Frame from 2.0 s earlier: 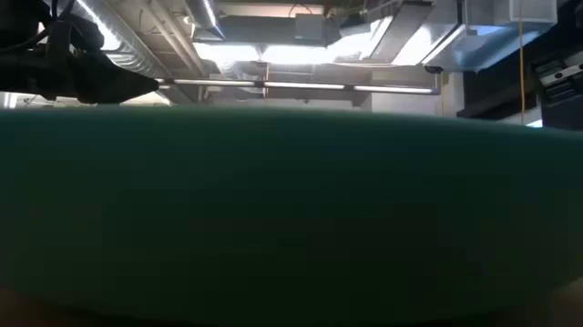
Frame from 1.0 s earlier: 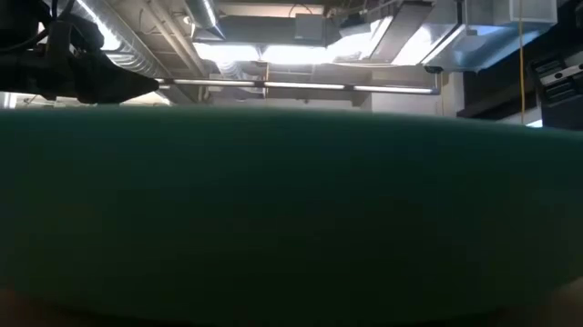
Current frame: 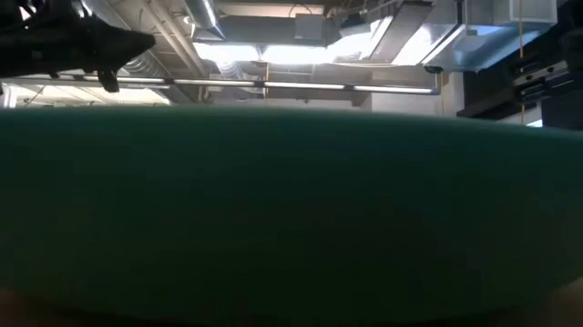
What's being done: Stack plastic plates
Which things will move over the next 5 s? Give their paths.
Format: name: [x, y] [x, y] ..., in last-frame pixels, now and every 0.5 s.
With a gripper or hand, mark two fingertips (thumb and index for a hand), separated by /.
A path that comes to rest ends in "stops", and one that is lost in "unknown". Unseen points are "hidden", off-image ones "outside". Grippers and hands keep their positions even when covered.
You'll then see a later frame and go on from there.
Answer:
green plastic plate: [290, 213] [290, 213] [290, 213] [290, 213] [290, 213] [290, 213] [290, 212] [290, 209] [296, 207] [313, 203] [336, 161]
robot's left gripper: [154, 37]/[154, 37] [154, 33]/[154, 33] [168, 47]/[168, 47] [170, 41]/[170, 41] stops
robot's right gripper: outside [466, 68]/[466, 68] [438, 93]/[438, 93] [396, 90]/[396, 90] [351, 79]/[351, 79] [321, 59]/[320, 62] [370, 129]/[365, 155] [383, 193]/[379, 209] [370, 198]/[372, 211] [369, 207]/[369, 210] [354, 160]/[354, 160]

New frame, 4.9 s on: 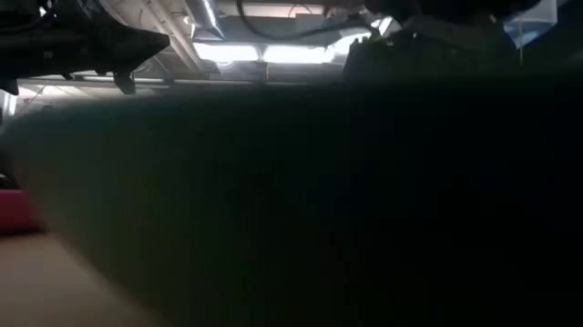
green plastic plate: [326, 200] [316, 97] [279, 144] [291, 180] [297, 194] stops
robot's right gripper: [362, 183]/[362, 183] [328, 101]/[328, 101] [317, 142]/[317, 142] [326, 188]/[327, 188] [331, 192]/[336, 193] [368, 136]/[369, 141] [456, 123]/[446, 130] [581, 159]/[561, 161] outside outside outside

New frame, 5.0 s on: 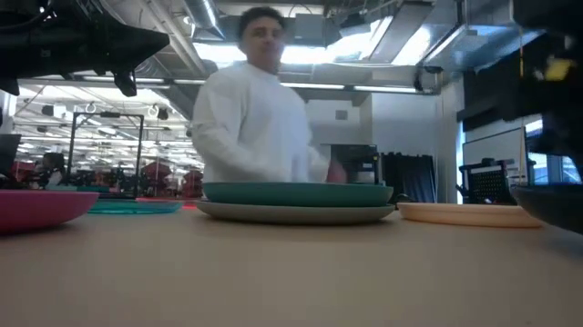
dark navy plastic plate: [554, 206] [499, 144] [380, 102] [305, 128] [296, 154] [295, 168] [296, 175] hidden hidden hidden hidden
hand on the left: outside [343, 121]/[358, 134] [383, 120]/[394, 133] outside outside outside outside outside outside outside outside
hand on the right: [335, 161]/[344, 176] [341, 130]/[331, 139] [379, 126]/[373, 134] outside outside outside outside outside outside outside outside
robot's left gripper: [169, 39]/[169, 39] [169, 39]/[169, 39] [169, 39]/[169, 39] [169, 40]/[169, 40] [170, 40]/[170, 40] [170, 40]/[170, 40] [170, 40]/[170, 40] [169, 39]/[169, 39] [174, 25]/[174, 25] [208, 8]/[208, 8] [221, 36]/[217, 25]
robot's right gripper: outside [478, 144]/[478, 145] [383, 114]/[383, 114] [342, 135]/[342, 135] [334, 166]/[334, 166] [335, 177]/[335, 177] [335, 179]/[339, 181] [325, 144]/[329, 149] [339, 134]/[336, 138] [340, 112]/[334, 116] [334, 142]/[328, 143]

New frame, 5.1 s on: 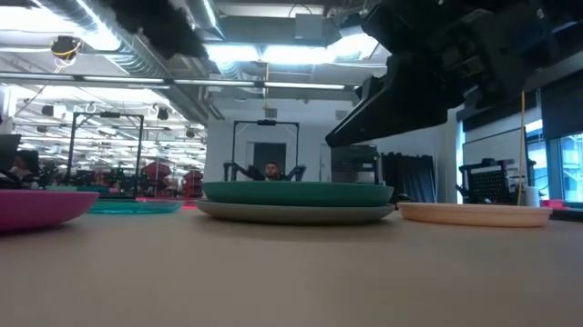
magenta plastic plate: [42, 210] [42, 210] [42, 210] [42, 210] [55, 203] [108, 152] [253, 106] [289, 144] [292, 161] [292, 170] [292, 179]
robot's left gripper: [207, 57]/[200, 46] [133, 133]/[122, 125] [78, 194]/[59, 193] [65, 212]/[52, 212] [71, 195]/[70, 195] [158, 127]/[157, 126] [238, 93]/[239, 92] [256, 129]/[257, 129] [255, 160]/[257, 159] [256, 155]/[261, 154] [258, 57]/[258, 51]
robot's right gripper: [334, 141]/[328, 143] [335, 141]/[328, 143] [335, 142]/[329, 144] [334, 140]/[328, 141] [345, 130]/[338, 133] [398, 120]/[388, 123] [415, 126]/[405, 129] [411, 129]/[403, 131] [409, 129]/[401, 130] [411, 130]/[403, 132] [440, 133]/[432, 134]

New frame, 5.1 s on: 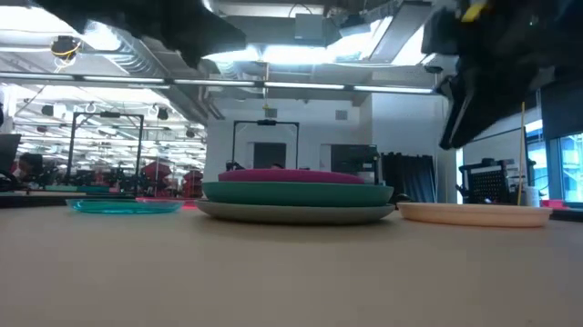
magenta plastic plate: [291, 181] [291, 181] [291, 181] [291, 181] [291, 181] [291, 181] [294, 181] [297, 181] [301, 181] [305, 181] [306, 181]
peach plastic plate: [475, 215] [475, 215] [473, 215] [459, 202] [428, 170] [373, 131] [340, 136] [313, 152] hidden hidden hidden
robot's left gripper: [246, 45]/[244, 38] [214, 19]/[211, 10] [214, 21]/[211, 12] [214, 34]/[212, 26] stops
robot's right gripper: [451, 147]/[443, 147] [467, 198]/[462, 197] [469, 215]/[465, 213] [474, 223]/[474, 223] [441, 173]/[441, 173] [376, 106]/[376, 106] [317, 92]/[317, 92] [309, 147]/[309, 147] [311, 170]/[311, 170] [304, 133]/[303, 133] [306, 179]/[305, 176]

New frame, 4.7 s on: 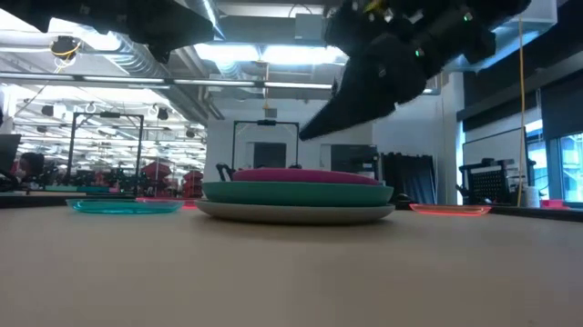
robot's right gripper: [302, 136]/[301, 137] [303, 175]/[302, 173] [301, 169]/[302, 166] [293, 155]/[295, 154] [307, 128]/[308, 128] [386, 126]/[388, 122] [418, 170]/[422, 167] [428, 195]/[435, 192] [426, 203]/[433, 201] [425, 214]/[430, 212] [424, 211]/[424, 211]

